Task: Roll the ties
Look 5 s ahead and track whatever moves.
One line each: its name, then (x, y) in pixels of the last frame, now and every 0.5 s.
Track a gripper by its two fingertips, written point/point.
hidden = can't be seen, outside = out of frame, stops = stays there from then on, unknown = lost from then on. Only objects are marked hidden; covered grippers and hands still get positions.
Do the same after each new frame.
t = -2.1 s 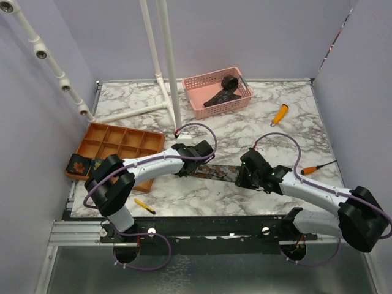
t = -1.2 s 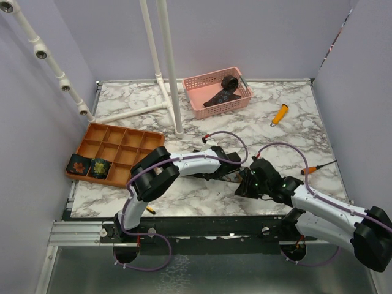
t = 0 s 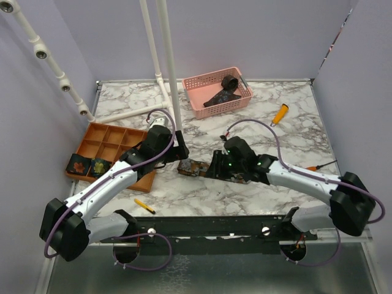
grey and orange patterned tie: (216, 171) (216, 171) (217, 171) (217, 171) (217, 171) (216, 170) (212, 168) (210, 164) (213, 164) (217, 166) (221, 168)
robot's left gripper: (169, 155)/(189, 152) (170, 158)/(187, 155) (175, 161)/(190, 159) (181, 166)/(194, 163) (187, 167)/(195, 166) (193, 169)/(195, 168) (183, 165)/(186, 165) (184, 164)/(187, 163) (188, 162)/(191, 163) (196, 164)/(199, 164) (202, 164)/(204, 165)
robot's right gripper: (205, 174)/(211, 175) (195, 167)/(200, 167) (203, 170)/(208, 171) (204, 170)/(208, 171) (204, 170)/(208, 171) (206, 172)/(211, 173) (224, 180)/(230, 181) (227, 163)/(232, 165) (230, 164)/(234, 165) (236, 176)/(240, 177) (240, 182)/(247, 185)

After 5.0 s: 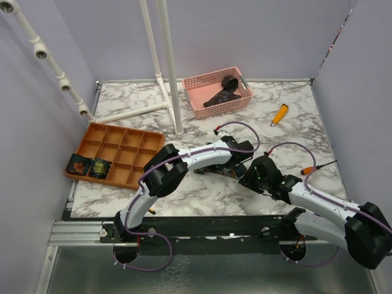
grey and orange patterned tie: (221, 168) (223, 167) (223, 167) (223, 167) (223, 167) (224, 167) (224, 167) (224, 168) (222, 169) (217, 170) (210, 166)
robot's left gripper: (201, 164)/(204, 165) (204, 165)/(217, 168) (208, 161)/(229, 164) (183, 156)/(204, 155) (184, 163)/(201, 162) (189, 164)/(206, 166) (200, 163)/(216, 167) (208, 165)/(218, 167) (212, 169)/(214, 169) (201, 169)/(204, 169) (195, 166)/(198, 166)
robot's right gripper: (240, 181)/(247, 184) (243, 184)/(251, 188) (239, 182)/(251, 186) (223, 170)/(234, 173) (215, 164)/(223, 165) (223, 167)/(231, 169) (223, 168)/(230, 170) (221, 169)/(229, 170) (221, 169)/(230, 171) (229, 167)/(238, 169) (231, 170)/(237, 172)

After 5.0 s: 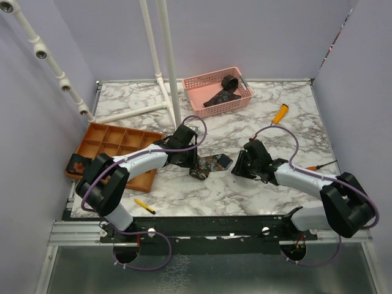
grey and orange patterned tie: (209, 165) (208, 168) (208, 172) (210, 183) (207, 179) (205, 174) (206, 171) (211, 168) (216, 168) stops
robot's left gripper: (195, 166)/(198, 166) (195, 171)/(198, 171) (196, 171)/(199, 171) (195, 181)/(198, 181) (191, 173)/(194, 174) (186, 170)/(189, 171) (189, 164)/(192, 165) (199, 163)/(202, 164) (204, 162)/(213, 166) (210, 159)/(229, 166) (195, 148)/(218, 150)
robot's right gripper: (232, 171)/(239, 173) (225, 158)/(229, 159) (224, 177)/(225, 177) (236, 190)/(237, 190) (239, 192)/(240, 192) (241, 191)/(243, 192) (242, 192)/(244, 192) (241, 193)/(243, 194) (242, 192)/(244, 193) (239, 192)/(244, 194) (231, 180)/(241, 182)

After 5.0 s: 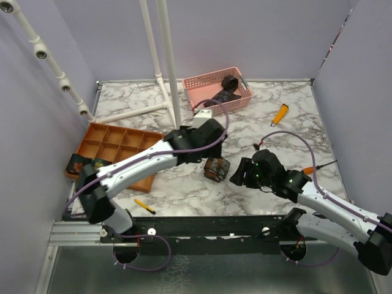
robot's left gripper: (192, 148)/(215, 150) (181, 182)/(192, 182) (195, 183)/(197, 183) (204, 187)/(204, 187) (216, 184)/(216, 184) (217, 180)/(217, 180) (211, 185)/(211, 185) (212, 179)/(212, 179) (212, 177)/(212, 177) (205, 179)/(205, 179) (198, 177)/(205, 179)
robot's right gripper: (231, 179)/(241, 180) (227, 141)/(237, 144) (221, 136)/(230, 141) (219, 148)/(225, 151) (217, 153)/(223, 156) (215, 155)/(221, 158) (212, 152)/(219, 155) (210, 155)/(216, 157) (209, 159)/(214, 161) (207, 161)/(216, 163) (215, 145)/(225, 147)

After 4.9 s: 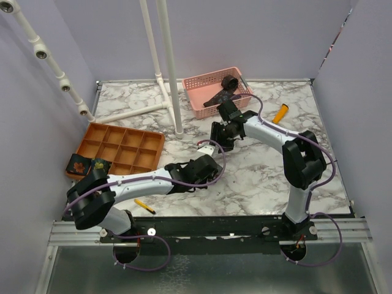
orange compartment tray: (116, 156) (116, 156) (116, 156) (116, 156) (118, 157) (120, 158) (123, 159) (125, 161) (127, 162) (129, 163) (130, 164)
rolled tie with orange flower: (78, 165) (78, 165) (78, 165) (79, 166) (81, 168) (84, 170) (86, 172) (89, 175) (91, 177) (93, 179) hidden
rolled tie with yellow flower: (100, 168) (100, 168) (100, 168) (100, 168) (103, 170) (105, 171) (108, 173) (110, 174) (112, 176) (115, 178) hidden
robot's left gripper: (203, 179)/(205, 179) (177, 161)/(194, 165) (147, 154)/(165, 150) (149, 164)/(161, 162) (167, 164)/(169, 163) (169, 159)/(186, 154) (180, 154)/(196, 152) (172, 161)/(188, 158) (166, 166)/(182, 162) (165, 168)/(181, 164) (164, 168)/(180, 164)
robot's right gripper: (209, 150)/(219, 152) (224, 151)/(232, 153) (225, 163)/(232, 164) (227, 168)/(234, 169) (229, 168)/(235, 168) (231, 176)/(238, 178) (222, 197)/(227, 197) (212, 197)/(217, 197) (211, 187)/(215, 188) (218, 177)/(222, 179) (212, 185)/(216, 186)

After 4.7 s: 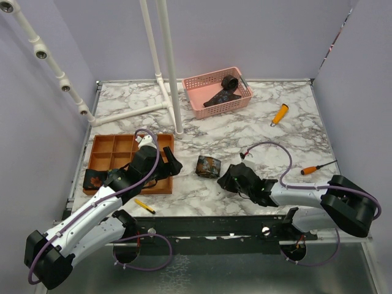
robot's left gripper: (165, 169)/(181, 165) (161, 168)/(177, 163) (155, 170)/(173, 163) (156, 165)/(174, 158) (186, 165)/(202, 159) (188, 170)/(205, 164) (191, 167)/(207, 161) (197, 168)/(212, 164) (205, 165)/(216, 162) (207, 165)/(219, 161) (202, 167)/(215, 163)
robot's right gripper: (218, 181)/(222, 182) (210, 182)/(214, 183) (216, 174)/(220, 175) (223, 168)/(233, 168) (214, 164)/(221, 164) (211, 163)/(217, 163) (214, 163)/(219, 164) (218, 163)/(223, 164) (219, 163)/(224, 164) (219, 162)/(224, 163) (220, 161)/(229, 163)

